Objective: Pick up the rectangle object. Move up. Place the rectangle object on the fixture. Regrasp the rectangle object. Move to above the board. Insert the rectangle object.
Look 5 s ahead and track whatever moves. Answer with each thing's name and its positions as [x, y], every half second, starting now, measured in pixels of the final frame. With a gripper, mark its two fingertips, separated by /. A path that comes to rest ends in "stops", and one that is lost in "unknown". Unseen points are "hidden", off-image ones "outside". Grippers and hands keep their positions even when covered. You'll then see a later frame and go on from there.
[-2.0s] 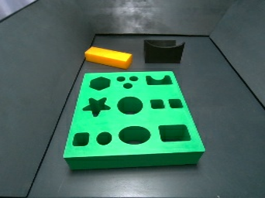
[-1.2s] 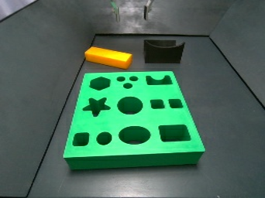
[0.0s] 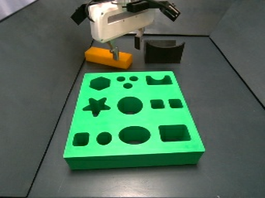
orange rectangular block: [108, 57] [108, 57] [108, 57] [108, 57] [108, 57] [110, 57] [111, 57] [111, 56] [111, 47] [110, 35] [110, 18]
gripper: [138, 50]/[119, 59] [133, 53]/[118, 64] [137, 46]/[124, 57] [133, 54]/[120, 65] [131, 53]/[119, 64] [127, 58]/[122, 62] [128, 57]/[122, 62] [127, 56]/[121, 61] [128, 46]/[121, 50] [128, 34]/[121, 39] [128, 15]/[120, 18]

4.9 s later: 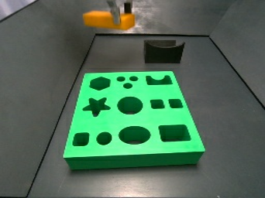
orange rectangular block: [109, 20] [112, 9] [130, 10] [148, 10] [160, 11] [165, 11] [166, 13] [165, 16] [165, 26] [164, 39] [165, 41]
gripper: [128, 19]/[121, 23] [132, 8]/[123, 11] [147, 10]/[135, 13] [161, 11]/[148, 13] [172, 10]/[158, 11] [178, 9]/[164, 10] [177, 9]/[164, 9] [177, 8]/[164, 8] [176, 21]/[162, 21] [174, 39]/[161, 39] [183, 35]/[155, 35]

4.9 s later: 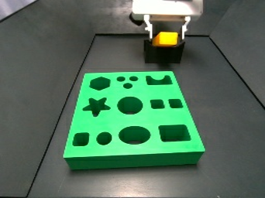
gripper: [182, 40]/[154, 40] [187, 17]/[157, 16] outside outside outside outside outside outside outside [189, 3]/[159, 2] [184, 28]/[157, 28]

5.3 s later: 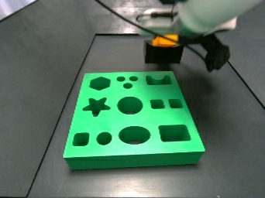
orange rectangular block: [165, 41] hidden hidden hidden hidden hidden [128, 9] [137, 20] [149, 35] [179, 60] [190, 74]
gripper: [182, 39]/[155, 39] [179, 26]/[167, 27] outside outside outside outside outside outside [164, 24]/[138, 22] [197, 57]/[168, 56] [205, 58]/[174, 58]

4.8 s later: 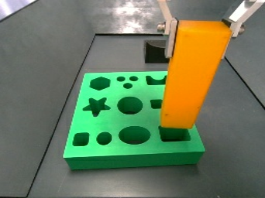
orange rectangular block: [192, 73] [186, 76] [190, 80] [190, 84] [186, 90] [186, 94] [190, 96] [189, 94] [188, 95] [188, 95] [173, 102]
green board with shaped holes: [132, 118] [132, 118] [132, 118] [132, 118] [132, 118] [132, 118] [132, 118] [132, 118] [132, 117] [132, 117] [125, 115]
gripper: [209, 56]/[179, 55] [202, 58]/[172, 60] [205, 62]/[175, 66] [204, 66]/[176, 70] [200, 74]/[172, 78] [197, 78]/[170, 82] [205, 81]/[178, 85] [202, 78]/[176, 81] [202, 79]/[175, 82] [201, 80]/[174, 83] [185, 88]/[160, 90]

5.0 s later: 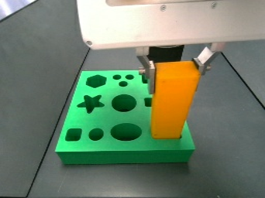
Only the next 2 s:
orange rectangular block: [173, 102] [171, 120] [165, 114] stops
gripper: [185, 88]/[160, 90] [183, 108]/[159, 109] [176, 100]/[153, 102] stops

